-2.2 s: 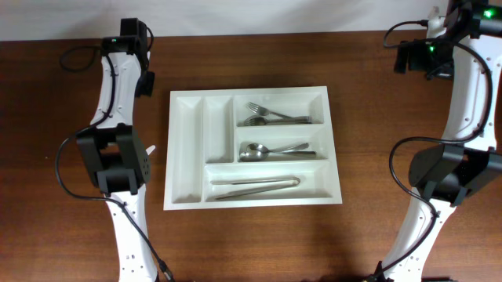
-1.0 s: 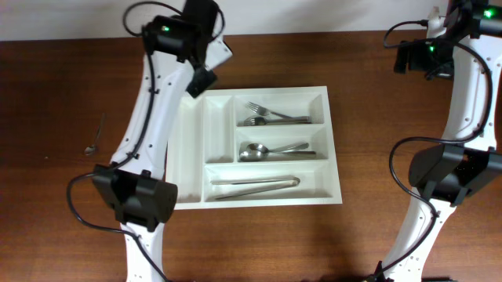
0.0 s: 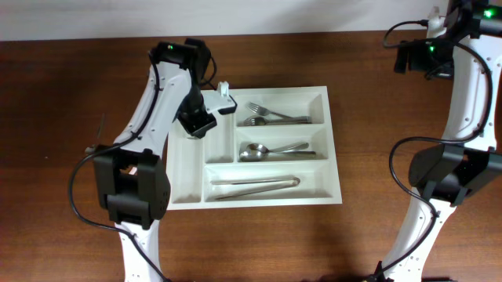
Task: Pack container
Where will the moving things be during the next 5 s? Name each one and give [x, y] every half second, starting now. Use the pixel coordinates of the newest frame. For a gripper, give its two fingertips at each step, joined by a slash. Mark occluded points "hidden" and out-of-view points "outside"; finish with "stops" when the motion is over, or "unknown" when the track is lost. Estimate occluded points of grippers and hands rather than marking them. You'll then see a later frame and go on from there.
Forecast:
small metal teaspoon: [196, 123] hidden hidden hidden [187, 132] stops
robot's left gripper: [203, 136]/[203, 137] [206, 128]/[206, 128] [191, 123]/[191, 124] [193, 134]/[193, 134] [192, 139]/[196, 149] [191, 132]/[198, 150] [155, 82]/[179, 98] [104, 115]/[141, 110] [94, 141]/[130, 130] [87, 164]/[120, 154] [86, 163]/[114, 144]

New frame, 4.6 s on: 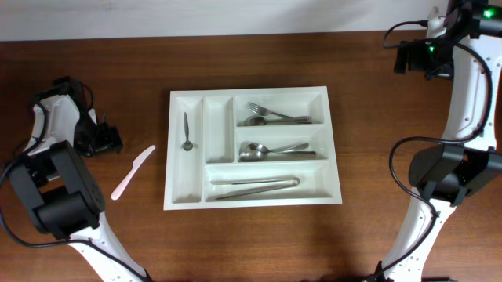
small metal teaspoon: [96, 136] [96, 136] [100, 129] [104, 122] [107, 116] [107, 116] [129, 114] [150, 113] [174, 121] [176, 136] [182, 137]
robot's left gripper: [86, 165]/[119, 154] [91, 164]/[117, 144] [95, 146]/[117, 125] [104, 139]/[114, 129] [112, 133]/[112, 133] [112, 133]/[112, 133] [97, 115]/[97, 115] [125, 118]/[125, 118] [163, 133]/[163, 133] [164, 152]/[164, 152] [181, 150]/[181, 150]

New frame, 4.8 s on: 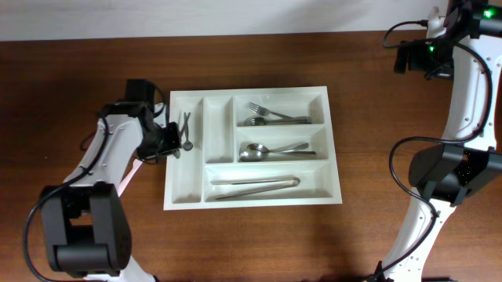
pale pink plastic knife: [133, 172] [133, 172] [133, 172] [133, 172] [133, 172] [132, 171] [132, 171] [132, 171] [132, 172] [126, 155] [124, 133]
robot's left gripper: [174, 151]/[174, 151] [176, 151]/[186, 148] [167, 151]/[177, 147] [107, 158]/[127, 155] [115, 164]/[132, 165] [122, 171]/[138, 172] [126, 172]/[136, 172] [127, 172]/[137, 172] [133, 172]/[134, 172] [132, 168]/[134, 168] [118, 134]/[121, 134]

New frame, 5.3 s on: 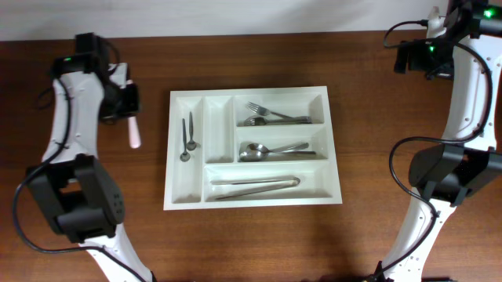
pale pink plastic knife: [132, 113] [197, 104] [221, 111] [219, 125] [217, 131] [217, 133] stops
robot's left gripper: [130, 116]/[132, 115] [203, 102]/[206, 102] [221, 114]/[223, 113] [218, 123]/[220, 123] [216, 128]/[218, 128] [217, 136]/[219, 136] [210, 136]/[227, 135] [211, 118]/[229, 117] [160, 90]/[179, 86] [100, 105]/[138, 89] [101, 105]/[139, 89]

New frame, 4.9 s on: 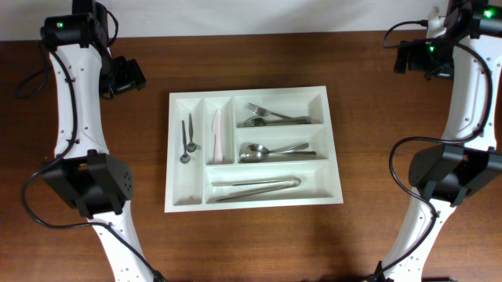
robot's left gripper: [101, 105]/[139, 89] [100, 100]/[138, 85] [107, 55]/[150, 39] [95, 104]/[138, 88] [105, 148]/[153, 147] [126, 177]/[171, 181] [134, 190]/[176, 194] [140, 204]/[180, 208] [136, 211]/[176, 213] stops

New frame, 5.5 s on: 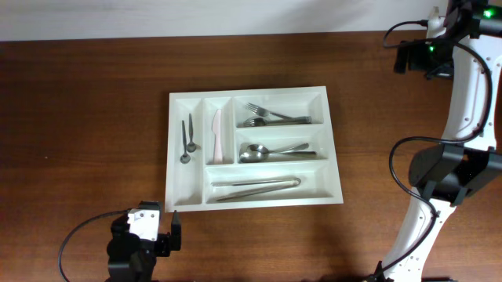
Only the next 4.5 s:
robot's right gripper: [396, 67]/[435, 71] [408, 27]/[450, 31] [384, 31]/[437, 23] [362, 108]/[413, 95] [351, 156]/[397, 145] [346, 172]/[389, 161] [341, 180]/[382, 170] stops

